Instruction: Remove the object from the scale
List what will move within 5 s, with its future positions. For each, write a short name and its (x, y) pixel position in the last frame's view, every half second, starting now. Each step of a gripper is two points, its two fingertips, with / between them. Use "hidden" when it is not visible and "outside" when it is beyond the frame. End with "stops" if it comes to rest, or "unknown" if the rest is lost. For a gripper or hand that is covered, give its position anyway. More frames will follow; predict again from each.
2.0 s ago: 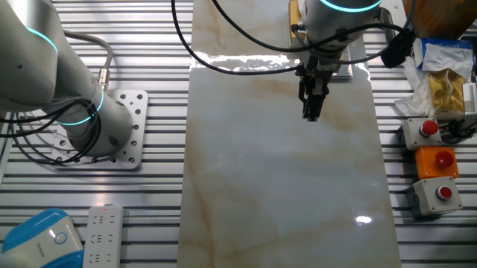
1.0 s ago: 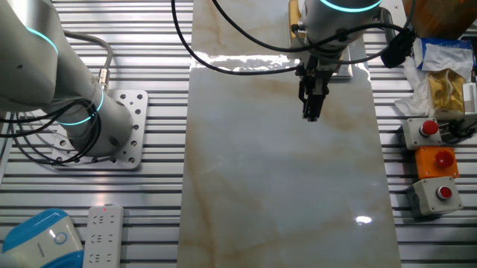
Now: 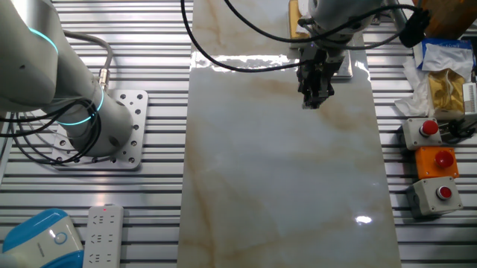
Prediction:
gripper: (303, 85)/(309, 109) (305, 97)/(305, 100) (301, 91)/(301, 91) (295, 88)/(295, 88) (294, 87)/(294, 87) stops

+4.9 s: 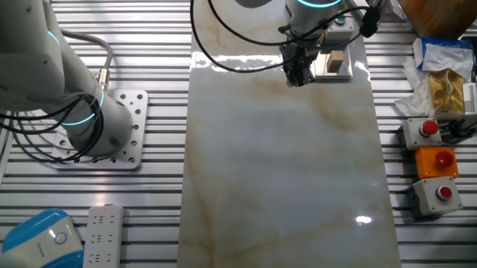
gripper: (292, 84)/(292, 84) (296, 78)/(296, 78) (301, 72)/(301, 72) (318, 55)/(318, 55) (323, 53)/(323, 53) (328, 52)/(328, 52) (330, 56)/(330, 56) (328, 56)/(328, 56) (327, 53)/(330, 58) (327, 43)/(334, 65) (328, 43)/(337, 73)

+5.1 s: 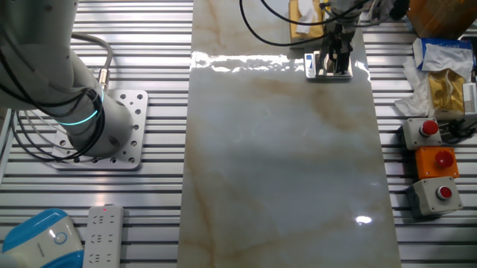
wooden block: (335, 61) (335, 61) (335, 61) (335, 61) (334, 61) (333, 60) (326, 71) (321, 84) (317, 95) (310, 101) (308, 102)
gripper: (328, 44)/(337, 73) (330, 49)/(336, 72) (329, 49)/(334, 68) (331, 53)/(334, 65) (331, 54)/(333, 63) (328, 57)/(330, 66) (319, 69)/(323, 77) (317, 85)/(320, 93) (313, 90)/(317, 98) (302, 100)/(307, 108) (302, 100)/(308, 108)

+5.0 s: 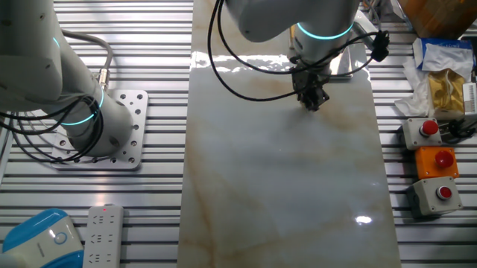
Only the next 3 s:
gripper: (302, 100)/(308, 108) (302, 100)/(308, 107) (302, 87)/(315, 103) (310, 67)/(321, 84) (297, 56)/(304, 69) (275, 70)/(280, 80) (278, 72)/(281, 78)

